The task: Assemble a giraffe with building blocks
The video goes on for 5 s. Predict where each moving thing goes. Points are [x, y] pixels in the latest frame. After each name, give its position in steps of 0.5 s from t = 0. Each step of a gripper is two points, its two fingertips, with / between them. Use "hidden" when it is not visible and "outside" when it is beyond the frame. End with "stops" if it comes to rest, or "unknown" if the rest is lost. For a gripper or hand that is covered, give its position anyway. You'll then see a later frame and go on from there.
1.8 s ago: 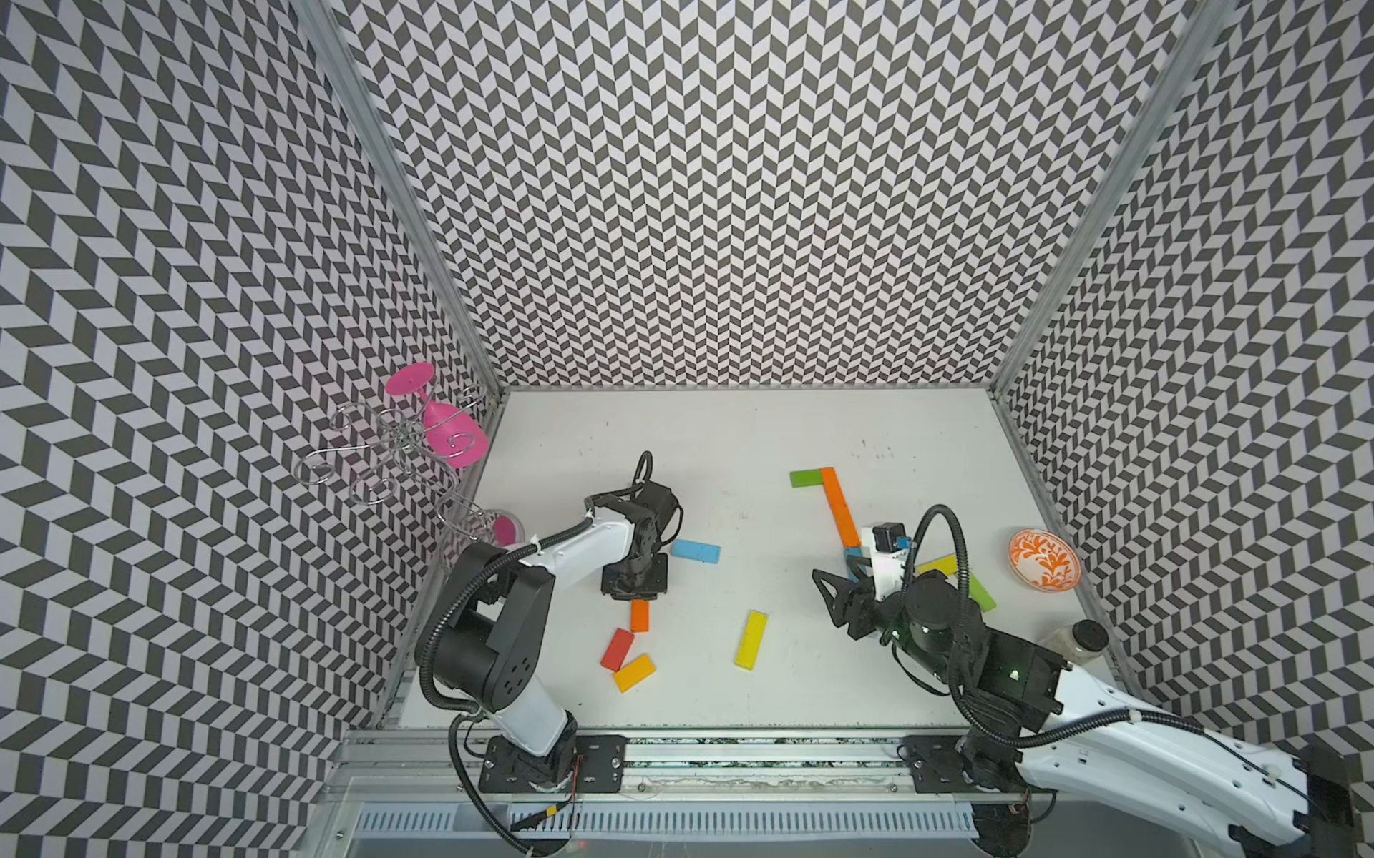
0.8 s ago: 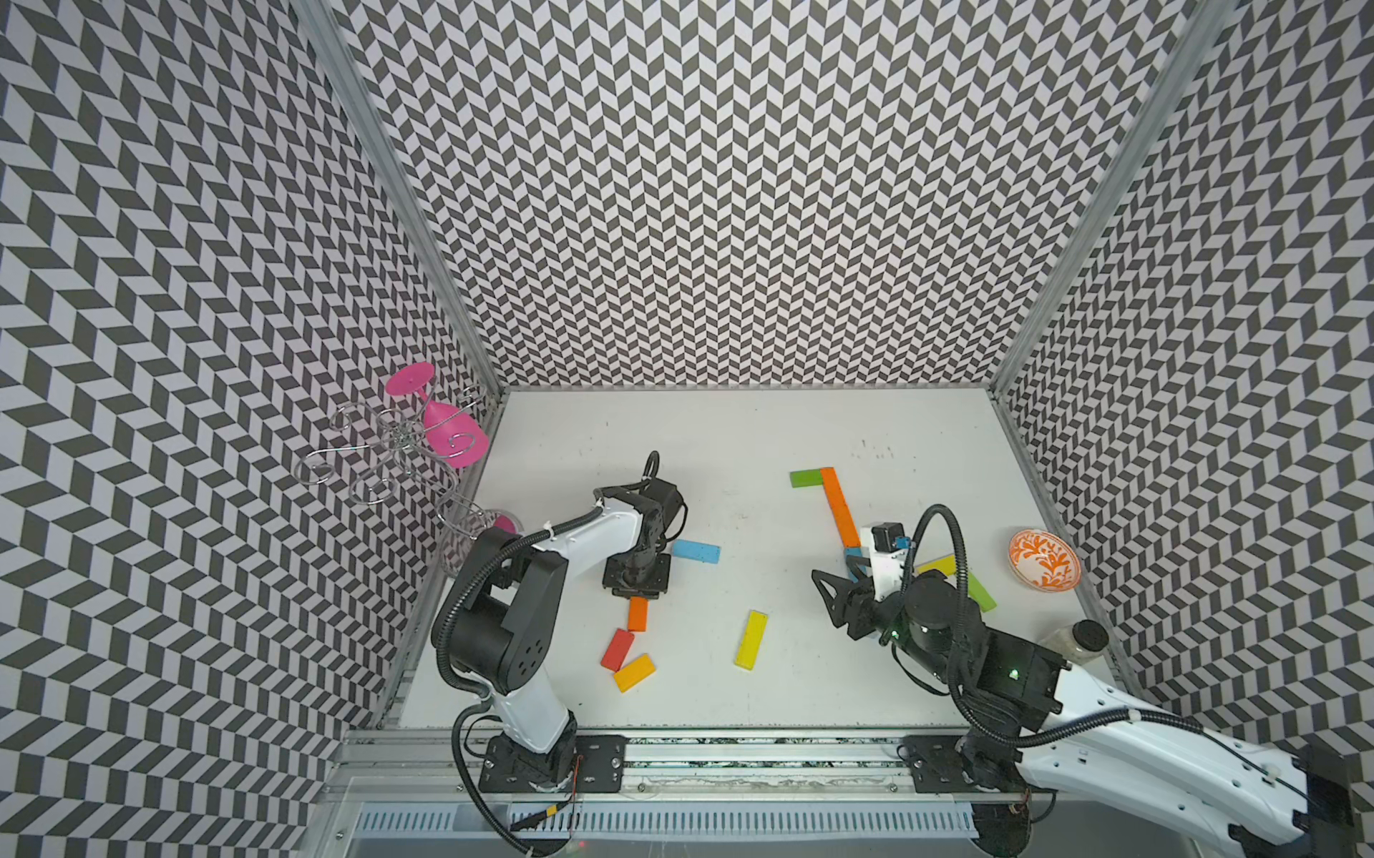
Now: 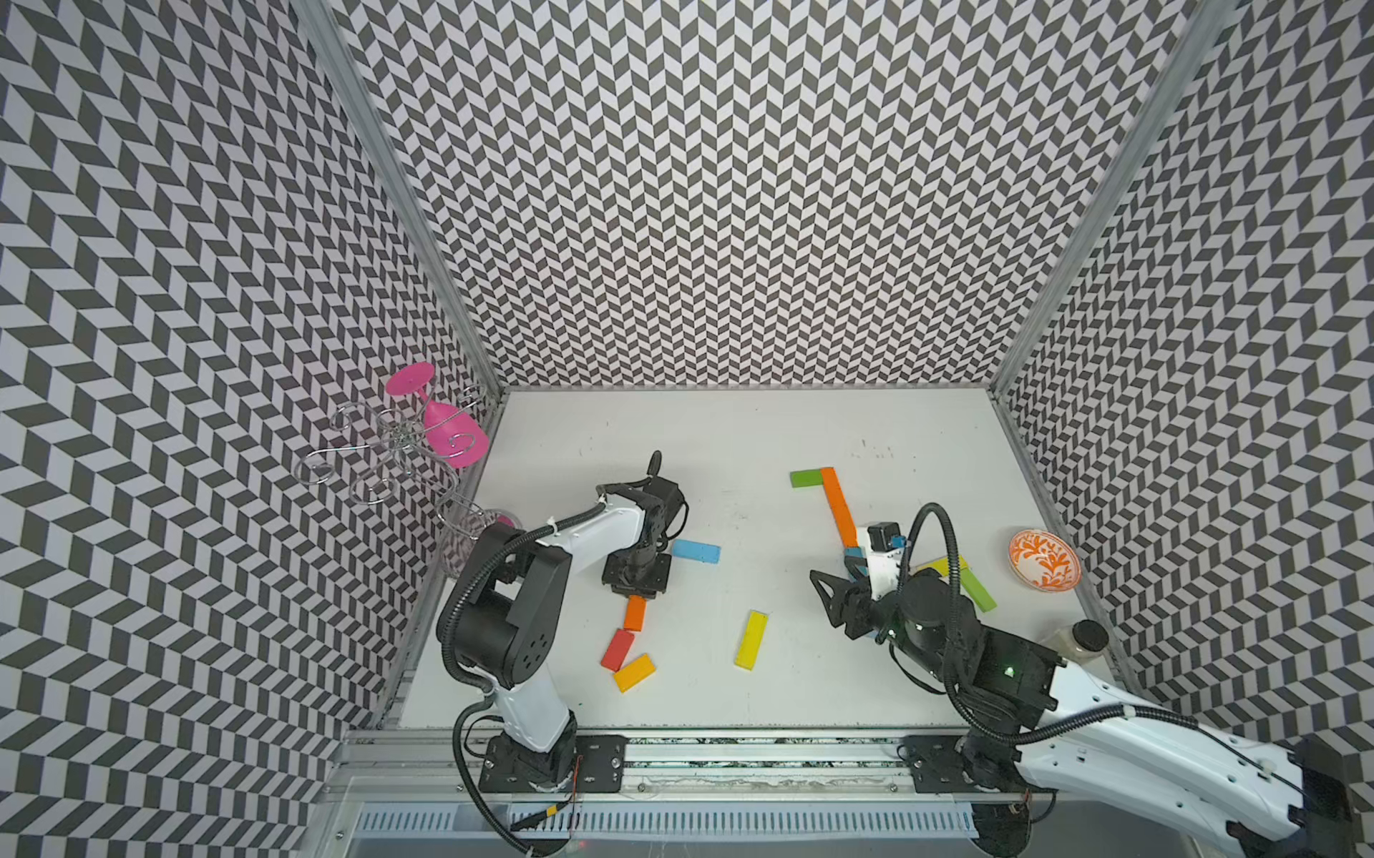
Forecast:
long light blue block: [696, 551] [696, 551] [696, 551] [696, 551] [695, 551] [694, 551] [693, 551] [683, 633] [668, 637] [666, 631] [664, 625]
robot's left gripper: [631, 595]/[645, 598] [630, 594]/[645, 597] [630, 590]/[645, 593] [623, 580]/[656, 585] [609, 471]/[657, 470] [560, 489]/[608, 476] [553, 491]/[602, 477] stops
robot's right gripper: [812, 573]/[843, 561] [809, 574]/[840, 561] [808, 573]/[839, 561] [805, 573]/[836, 561] [737, 580]/[758, 552] [699, 576]/[712, 543] [691, 558]/[695, 545] [684, 638]/[687, 623] [669, 643]/[674, 628] [665, 629]/[669, 615] [666, 632]/[671, 615]

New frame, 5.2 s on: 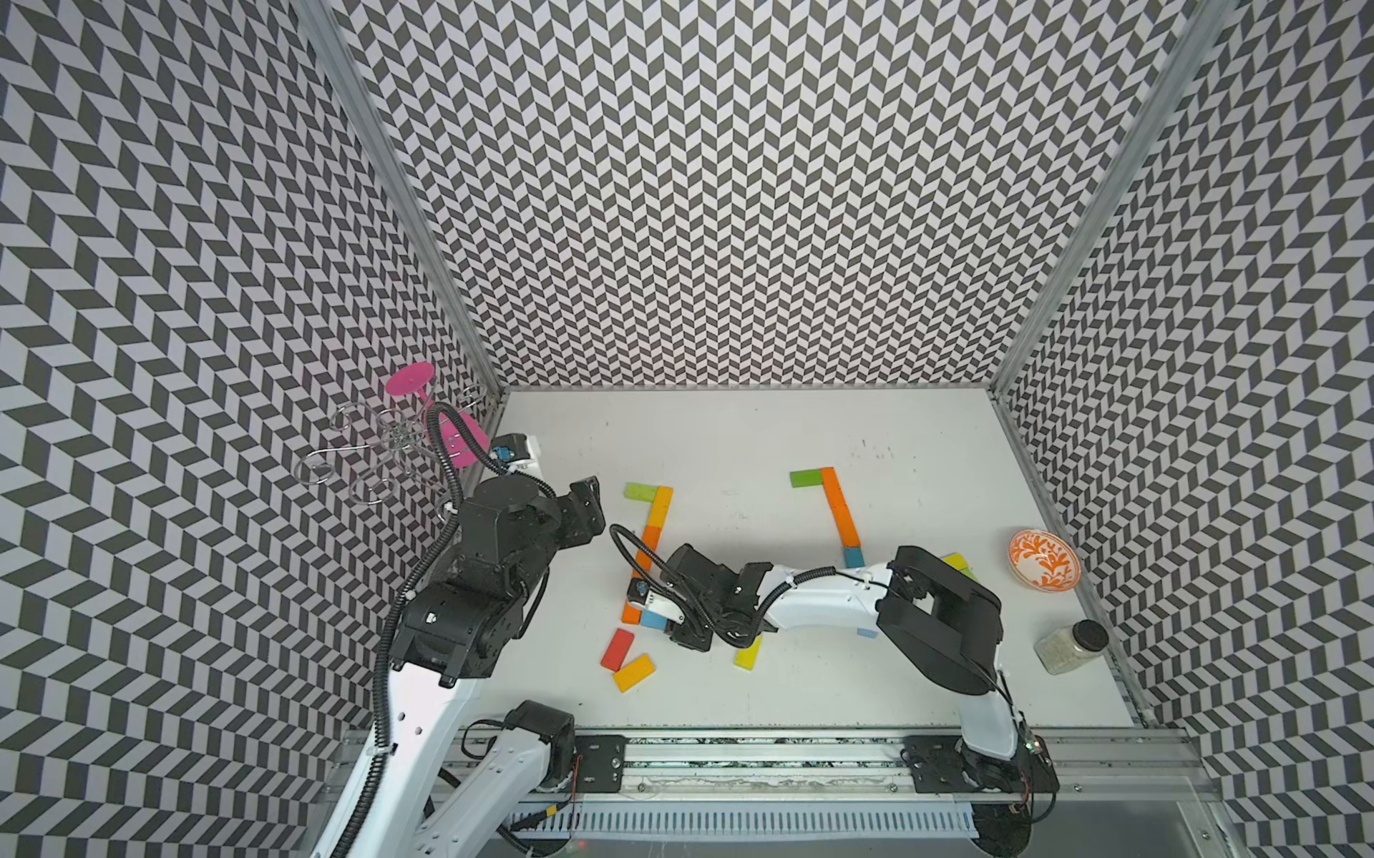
long yellow block: [751, 639] [751, 639] [751, 639] [751, 639] [751, 639] [751, 641] hidden [720, 640] [723, 654] [720, 650] [715, 634]
robot's right gripper: [666, 631]/[670, 615] [663, 630]/[667, 613] [664, 636]/[676, 594] [715, 587]/[751, 578] [736, 612]/[774, 617] [741, 632]/[756, 634] [706, 610]/[716, 601] [716, 646]/[721, 632] [723, 666]/[729, 638] [717, 649]/[719, 633] [712, 634]/[714, 618]

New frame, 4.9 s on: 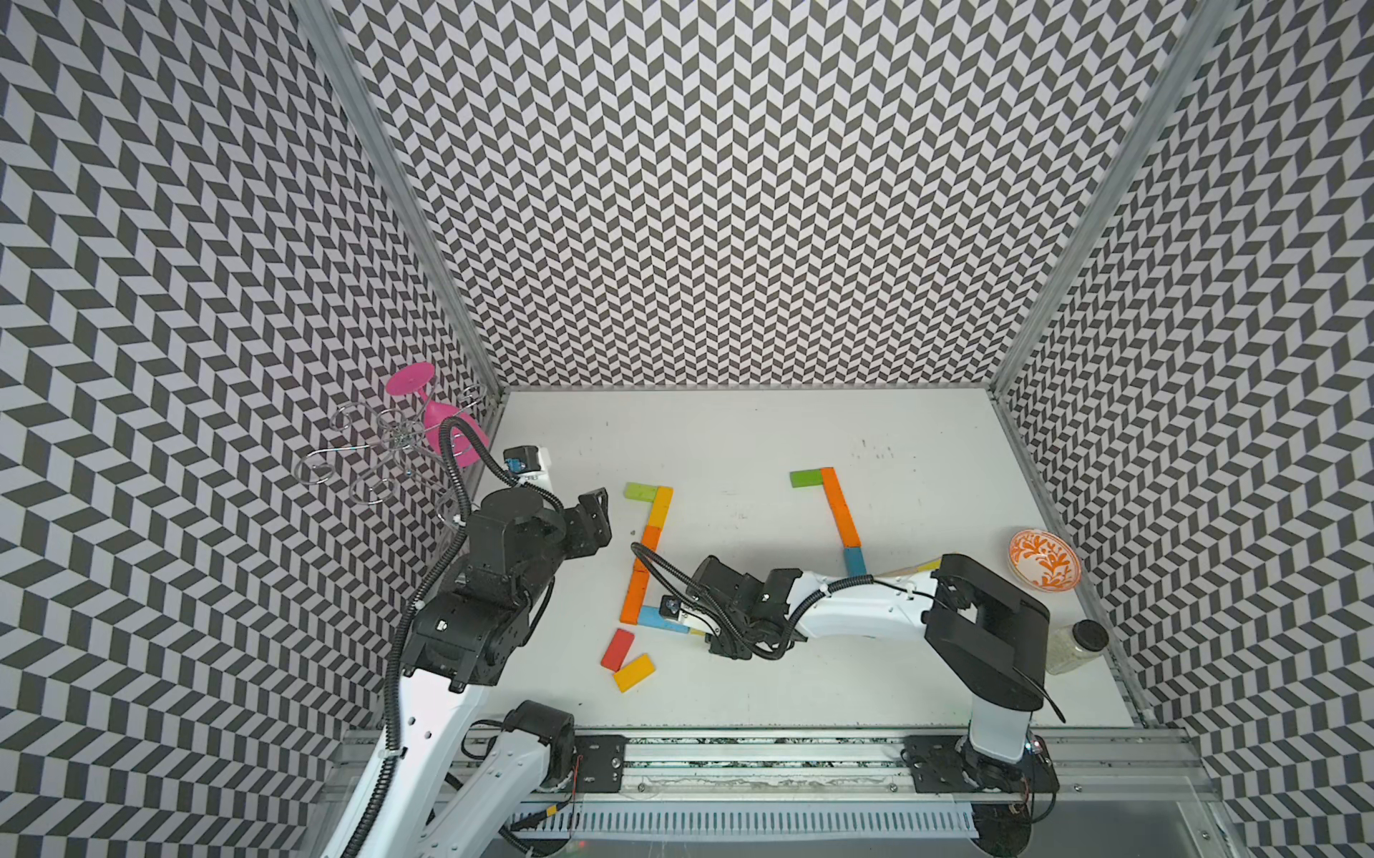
robot's left gripper: [555, 501]/[604, 492] [554, 501]/[602, 491] [552, 502]/[602, 493] [575, 545]/[622, 530] [578, 576]/[622, 550] [564, 570]/[606, 541] [559, 571]/[600, 541] [557, 571]/[598, 540] [557, 571]/[598, 540] [554, 569]/[596, 538] [544, 560]/[587, 529]
robot's right gripper: [713, 634]/[715, 619] [710, 638]/[712, 613] [715, 641]/[720, 602] [719, 658]/[720, 617] [678, 693]/[671, 654] [649, 700]/[640, 667] [636, 700]/[626, 668] [635, 694]/[627, 667] [652, 694]/[646, 667] [653, 698]/[649, 667] [657, 689]/[658, 672]

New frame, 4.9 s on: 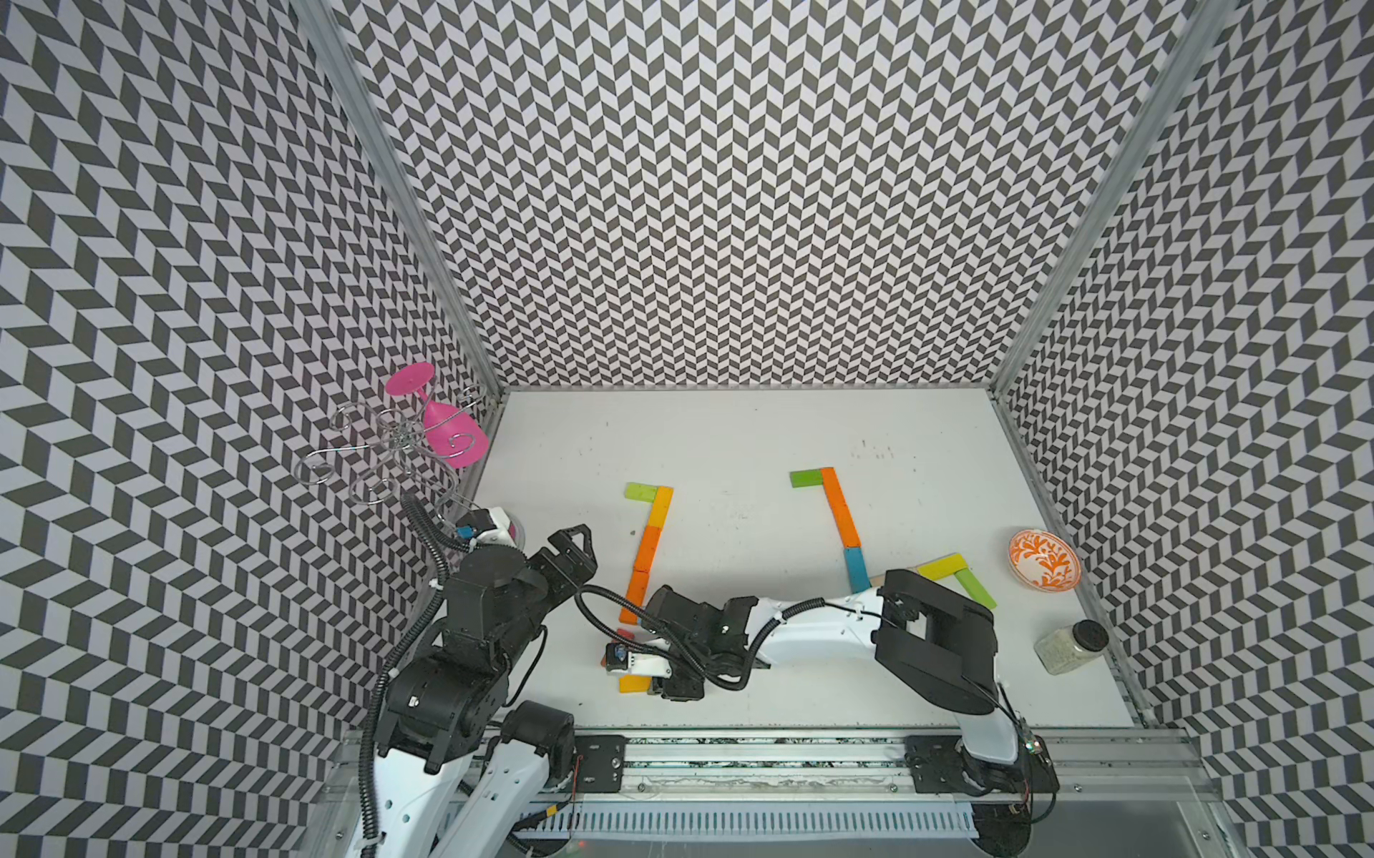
short amber block: [638, 684] [671, 676] [703, 669] [736, 661] [735, 661] [735, 660] [737, 659] hidden [739, 659] stops
robot's left gripper: [545, 560]/[587, 528] [553, 557]/[595, 529] [570, 560]/[609, 535] [574, 556]/[613, 533] [569, 555]/[610, 532] [564, 553]/[606, 530] [564, 553]/[606, 530] [562, 556]/[605, 532] [581, 588]/[632, 564] [595, 674]/[640, 630] [600, 687]/[636, 633]
robot's right gripper: [650, 691]/[649, 674] [708, 685]/[718, 672] [742, 686]/[756, 681] [728, 678]/[751, 673] [732, 676]/[746, 673] [732, 673]/[747, 670] [731, 667]/[752, 664] [727, 664]/[768, 653] [761, 625]/[802, 608] [787, 612]/[824, 595] [788, 616]/[822, 598]

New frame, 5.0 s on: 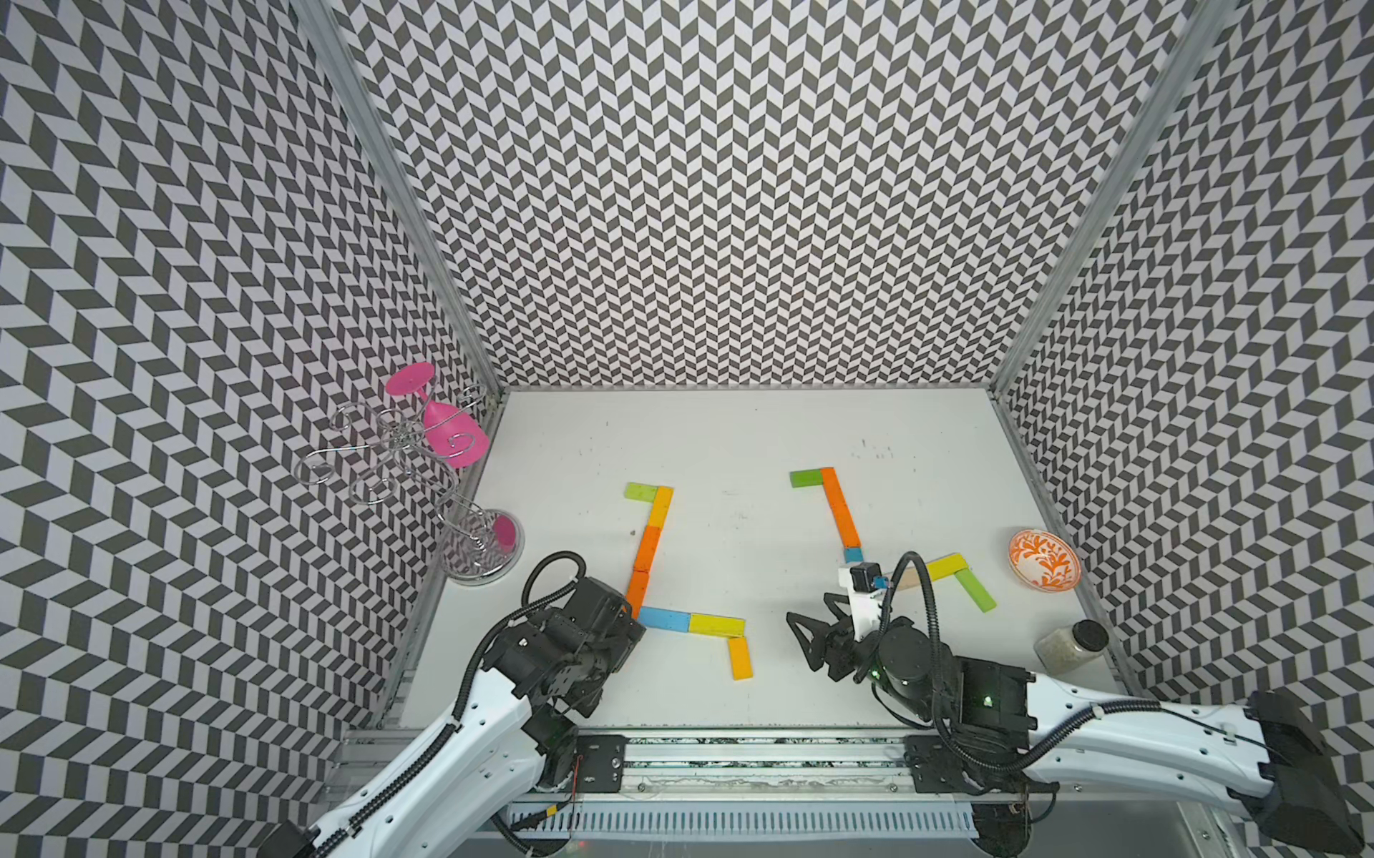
robot's left gripper: [600, 687]/[636, 633] [607, 676]/[637, 622] [607, 677]/[633, 629] [611, 670]/[635, 626] [611, 667]/[634, 623] [612, 665]/[635, 620] [611, 663]/[635, 617] [610, 661]/[639, 611] [604, 636]/[635, 583] [588, 540]/[634, 502] [534, 494]/[588, 469]
robot's right gripper: [788, 616]/[822, 598] [786, 618]/[819, 602] [786, 618]/[819, 603] [786, 620]/[819, 605] [786, 620]/[819, 605] [786, 620]/[819, 605] [787, 620]/[819, 605] [787, 621]/[819, 606] [787, 619]/[819, 604] [805, 557]/[842, 550] [943, 474]/[986, 488]

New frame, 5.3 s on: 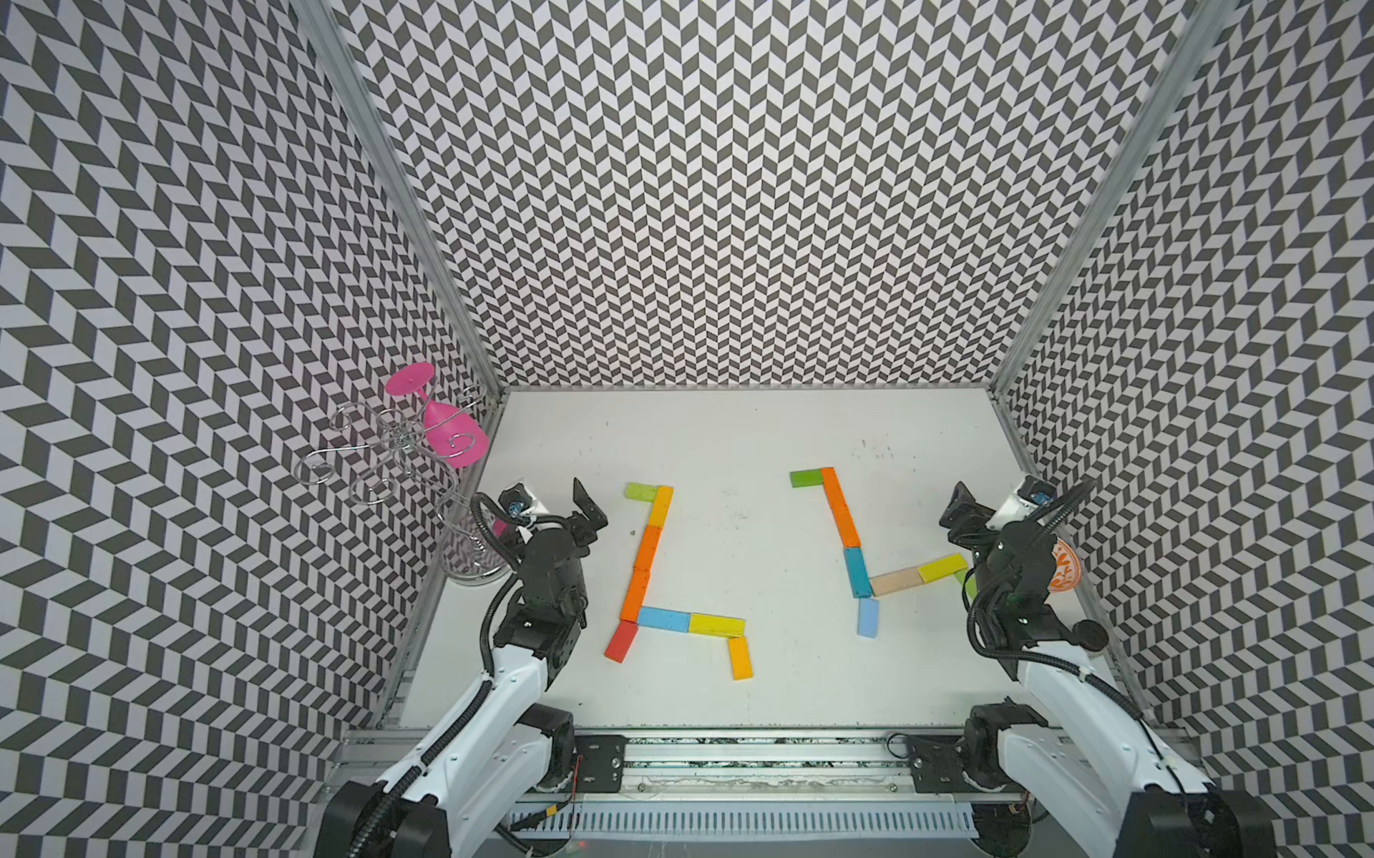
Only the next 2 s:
robot's left gripper: [522, 508]/[576, 481] [508, 538]/[564, 512] [516, 523]/[571, 505] [537, 493]/[592, 484] [539, 494]/[593, 485]
robot's right gripper: [959, 484]/[1005, 502] [942, 507]/[989, 521] [924, 496]/[972, 502] [915, 485]/[971, 491] [916, 486]/[971, 493]

